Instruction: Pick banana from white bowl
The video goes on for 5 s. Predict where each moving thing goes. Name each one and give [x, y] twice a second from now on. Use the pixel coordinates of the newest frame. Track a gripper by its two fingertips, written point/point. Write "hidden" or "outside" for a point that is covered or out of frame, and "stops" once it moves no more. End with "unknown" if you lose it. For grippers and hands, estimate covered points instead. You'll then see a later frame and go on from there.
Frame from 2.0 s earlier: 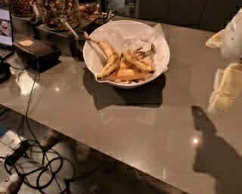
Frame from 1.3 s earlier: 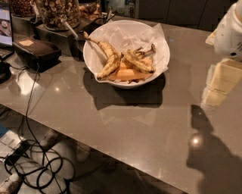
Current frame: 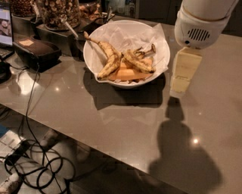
robot gripper: [176, 96]/[185, 37] [161, 86]/[173, 33] [150, 79]/[163, 31] [139, 74]/[154, 30] [133, 70]/[149, 33] [128, 66]/[144, 37] [123, 61]/[138, 41] [123, 61]/[138, 44] [126, 63]/[139, 46] stops

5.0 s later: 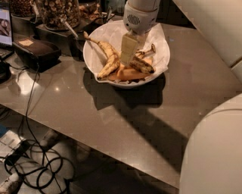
spotted ripe banana: [138, 62] [138, 62] [138, 62] [138, 62] [139, 63] [139, 62] [138, 62] [138, 59] [137, 56] [139, 52] [138, 50]
robot gripper: [124, 64]/[138, 47] [123, 66]/[137, 49] [124, 66]/[137, 50] [125, 67]/[138, 52] [127, 67]/[138, 54] [128, 67]/[138, 55] [129, 67]/[136, 56] [130, 64]/[135, 55] [129, 62]/[133, 53] [132, 58]/[137, 48] [133, 57]/[137, 47]

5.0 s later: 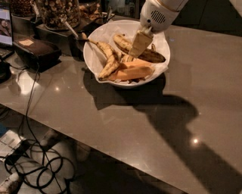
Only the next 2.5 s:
spotted ripe banana: [138, 50] [141, 56] [140, 65] [140, 67] [133, 76] [127, 82]
robot gripper: [133, 57]/[137, 47] [134, 63]/[139, 52] [135, 73]/[139, 61] [134, 76]/[138, 63] [128, 86]/[132, 71] [123, 93]/[127, 77]

